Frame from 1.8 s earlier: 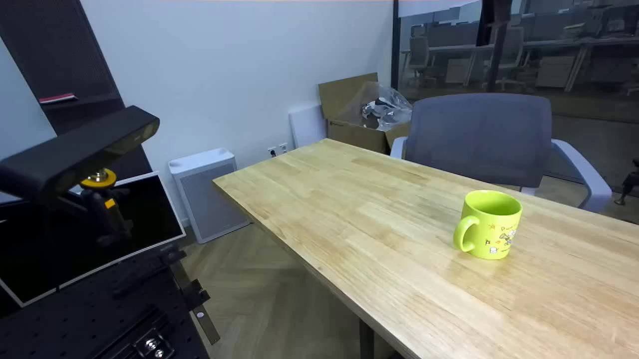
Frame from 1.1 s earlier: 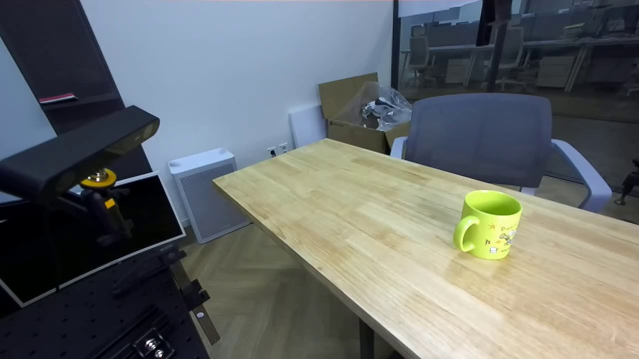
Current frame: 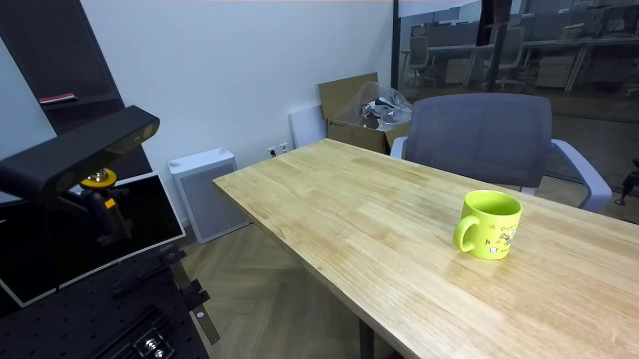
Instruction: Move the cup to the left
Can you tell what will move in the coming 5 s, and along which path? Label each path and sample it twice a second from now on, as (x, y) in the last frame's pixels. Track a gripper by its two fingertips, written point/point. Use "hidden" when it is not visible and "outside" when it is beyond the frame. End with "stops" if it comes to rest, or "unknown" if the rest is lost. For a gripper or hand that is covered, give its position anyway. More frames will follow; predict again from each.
gripper: outside/(511, 16) outside/(503, 49) (628, 36)/(501, 45) (584, 72)/(488, 65) (616, 95)/(521, 96) (578, 89)/(499, 96) (524, 99)/(460, 103) (503, 119)/(443, 120) (499, 137)/(441, 136) (498, 149)/(441, 146) (492, 163)/(436, 158)

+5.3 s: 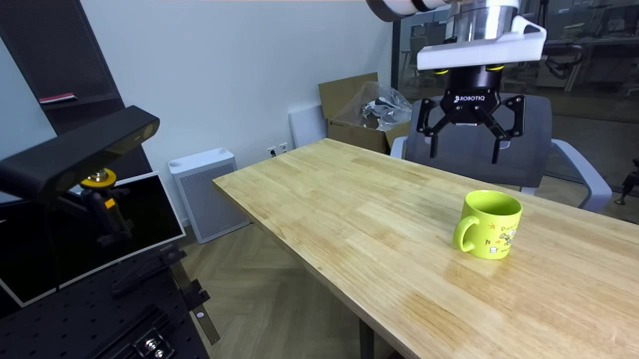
lime green mug with cartoon print: (489, 225) (489, 225) (489, 225) (489, 225) (481, 223) (467, 219) (461, 220) (457, 220) (461, 214) (463, 198) (446, 190)
gripper: (492, 163)/(436, 158) (491, 165)/(435, 160) (482, 192)/(429, 183) (478, 204)/(427, 196) (461, 214)/(427, 208) (441, 212)/(430, 210) (441, 207)/(436, 206) (438, 205)/(433, 204) (443, 199)/(438, 198) (450, 182)/(445, 181) (426, 175)/(422, 175)

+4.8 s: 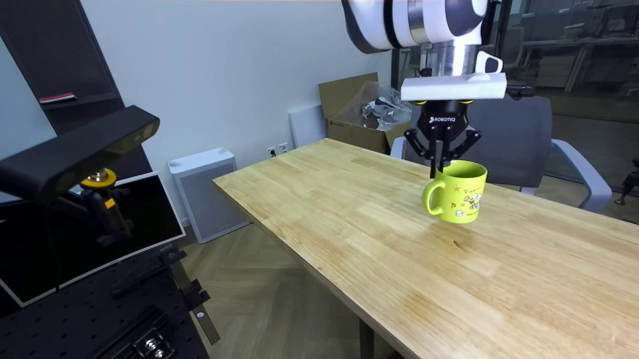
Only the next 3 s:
lime green mug with cartoon print: (456, 191) (431, 187) (406, 183) (397, 186) (390, 189) stops
gripper: (438, 178)/(433, 177) (409, 173)/(405, 173) (389, 171)/(385, 171) (378, 170)/(374, 170) (374, 180)/(371, 180) (380, 180)/(370, 180) (399, 176)/(368, 175)

